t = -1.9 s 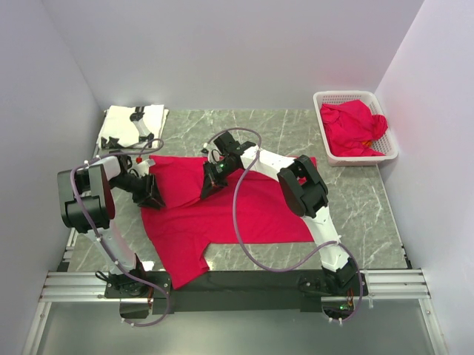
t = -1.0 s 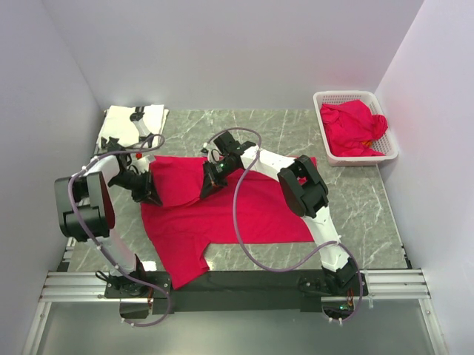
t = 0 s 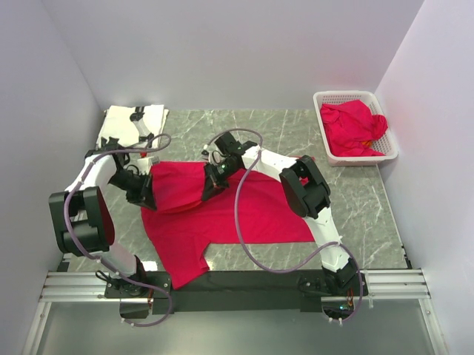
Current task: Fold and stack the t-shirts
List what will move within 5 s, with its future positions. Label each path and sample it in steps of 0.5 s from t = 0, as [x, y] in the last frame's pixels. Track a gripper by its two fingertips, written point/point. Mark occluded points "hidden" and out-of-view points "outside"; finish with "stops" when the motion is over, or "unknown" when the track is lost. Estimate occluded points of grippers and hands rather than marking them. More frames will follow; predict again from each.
red t-shirt: [224, 210] [224, 210] [224, 210] [222, 206] [219, 202] [218, 200] [220, 191] [221, 187] stops
robot's left gripper: [156, 209]/[156, 209] [150, 193]/[156, 193] [156, 168]/[158, 168] [154, 168]/[155, 167] [151, 157]/[155, 156] [152, 163]/[158, 162] [157, 172]/[162, 171] [154, 166]/[162, 167] [145, 194]/[153, 199] [142, 199]/[150, 208] [151, 212]/[155, 222]
robot's right gripper: [203, 201]/[203, 201] [207, 198]/[212, 198] [281, 161]/[282, 161] [297, 170]/[298, 170] [299, 158]/[303, 157] [297, 172]/[302, 171] [298, 166]/[302, 164] [297, 168]/[305, 164] [313, 219]/[318, 211] [312, 215]/[316, 208] [314, 212]/[314, 212]

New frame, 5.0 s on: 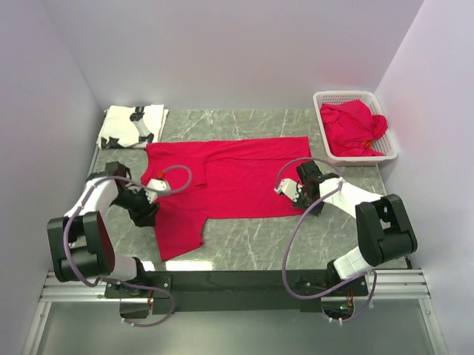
red t-shirt: [221, 187] [221, 187] [219, 190] [218, 191] [219, 183] [220, 177] stops
robot's left gripper: [152, 214]/[155, 224] [158, 214]/[160, 223] [154, 224]/[154, 224] [148, 223]/[148, 223] [145, 195]/[145, 195] [147, 179]/[147, 179] [150, 176]/[150, 176] [148, 173]/[153, 178] [135, 187]/[144, 190] [139, 194]/[147, 196] [143, 198]/[143, 198]
robot's right gripper: [314, 212]/[314, 212] [314, 212]/[314, 212] [315, 213]/[315, 213] [317, 215]/[317, 215] [315, 197]/[315, 197] [309, 177]/[309, 177] [306, 171]/[306, 171] [307, 168]/[309, 165] [308, 175]/[312, 172] [307, 188]/[313, 186] [311, 189]/[311, 189]

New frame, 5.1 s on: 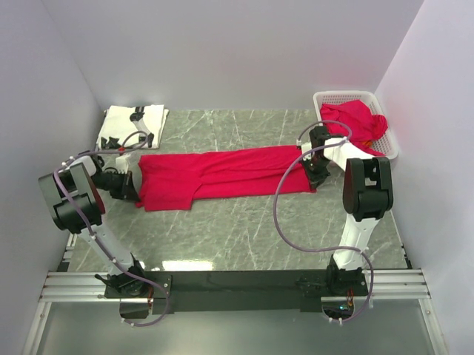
robot's left gripper: [140, 200]/[140, 200] [134, 205]/[138, 206] [134, 211]/[140, 213] [141, 218]/[147, 217] [147, 219]/[152, 218] [149, 219]/[151, 219] [148, 217]/[148, 217] [141, 185]/[141, 185] [152, 157]/[152, 157] [149, 156]/[149, 156] [155, 172]/[155, 172]
robot's right gripper: [312, 189]/[312, 189] [310, 196]/[315, 194] [290, 179]/[296, 177] [202, 201]/[209, 199] [183, 218]/[192, 215] [184, 218]/[187, 217] [186, 216]/[186, 216] [186, 182]/[186, 182] [190, 161]/[190, 161] [191, 163]/[191, 163] [194, 165]/[194, 165]

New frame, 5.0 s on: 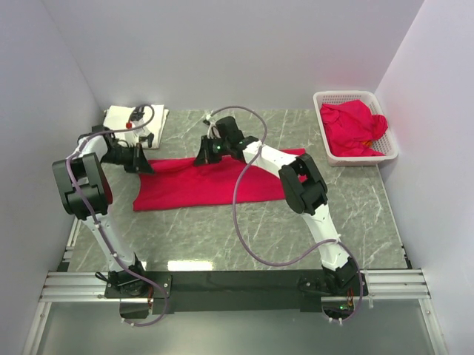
red t-shirt: [221, 180] [221, 180] [221, 180] [225, 184] [228, 195] [239, 196] [247, 187] [240, 187] [226, 194] [221, 195] [220, 189]
robot's left gripper: [155, 172]/[155, 172] [157, 194]/[157, 194] [145, 184]/[149, 184] [150, 179]/[155, 178] [165, 182]/[167, 182] [191, 158]/[193, 159] [209, 135]/[218, 140] [173, 118]/[183, 120] [189, 146]/[195, 146] [209, 147]/[214, 147] [204, 137]/[214, 138]
robot's right gripper: [194, 165]/[194, 165] [201, 184]/[201, 184] [228, 167]/[231, 166] [265, 174]/[267, 173] [269, 210]/[270, 210] [278, 203]/[279, 203] [284, 207]/[285, 206] [267, 227]/[268, 226] [219, 243]/[222, 236] [249, 217]/[254, 210] [252, 206]/[257, 199]

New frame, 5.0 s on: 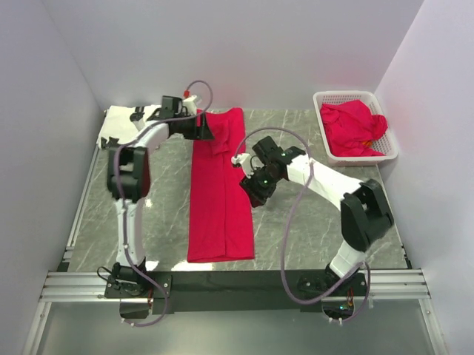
red t-shirt: [220, 189] [220, 189] [220, 189] [220, 189] [221, 189] [221, 189] [221, 188] [221, 188] [221, 186] [221, 180] [221, 172]
robot's left gripper: [204, 137]/[214, 138] [163, 174]/[172, 190] [167, 222]/[169, 241] [168, 228]/[167, 247] [179, 241]/[176, 250] [200, 251]/[195, 264] [204, 253]/[201, 262] [204, 252]/[201, 264] [206, 256]/[206, 257] [204, 250]/[204, 250] [196, 209]/[196, 209]
robot's right gripper: [252, 206]/[257, 199] [255, 252]/[255, 232] [253, 266]/[249, 251] [247, 256]/[247, 254] [249, 251]/[249, 251] [250, 250]/[250, 250] [251, 251]/[251, 251] [252, 251]/[252, 251] [253, 251]/[253, 251] [252, 244]/[252, 244] [249, 209]/[249, 209]

